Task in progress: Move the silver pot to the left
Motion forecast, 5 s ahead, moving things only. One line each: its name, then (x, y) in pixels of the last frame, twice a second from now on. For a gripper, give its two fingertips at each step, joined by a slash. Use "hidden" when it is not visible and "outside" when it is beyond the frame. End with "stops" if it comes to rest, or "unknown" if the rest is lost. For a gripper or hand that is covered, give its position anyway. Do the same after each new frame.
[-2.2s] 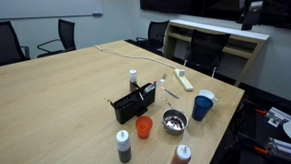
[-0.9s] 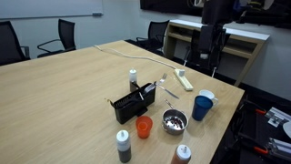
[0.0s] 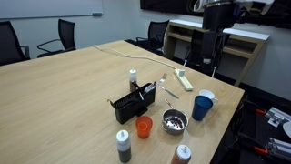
black robot gripper: (206, 71)/(205, 61) (205, 84)/(202, 74) (201, 85)/(197, 75) (197, 91)/(195, 80) (189, 100)/(187, 89) (188, 104)/(185, 93) (191, 115)/(184, 102) (193, 122)/(183, 109) (193, 122)/(181, 109) (184, 126)/(173, 112) (181, 129)/(169, 115)

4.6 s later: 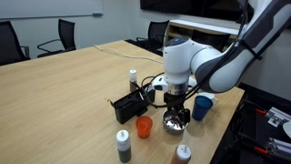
silver pot: (175, 122) (175, 122) (175, 122) (175, 122) (175, 122) (175, 121) (171, 119) (168, 117) (168, 113) (167, 101) (151, 97)
black robot gripper: (182, 128)/(171, 113) (180, 129)/(169, 116) (180, 131)/(169, 117) (182, 136)/(171, 122) (184, 140)/(172, 126) (180, 136)/(175, 129) (176, 129)/(174, 128) (173, 127)/(171, 126) (174, 123)/(172, 121) (174, 112)/(172, 110) (159, 109)/(158, 107)

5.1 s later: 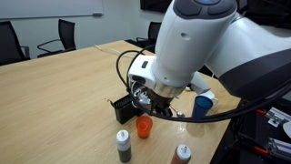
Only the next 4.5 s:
silver pot: (149, 97) (126, 115) hidden hidden hidden hidden hidden hidden hidden hidden
black robot gripper: (157, 108)/(156, 107) (138, 128)/(136, 126) outside outside outside outside outside outside outside (144, 162)/(115, 160)

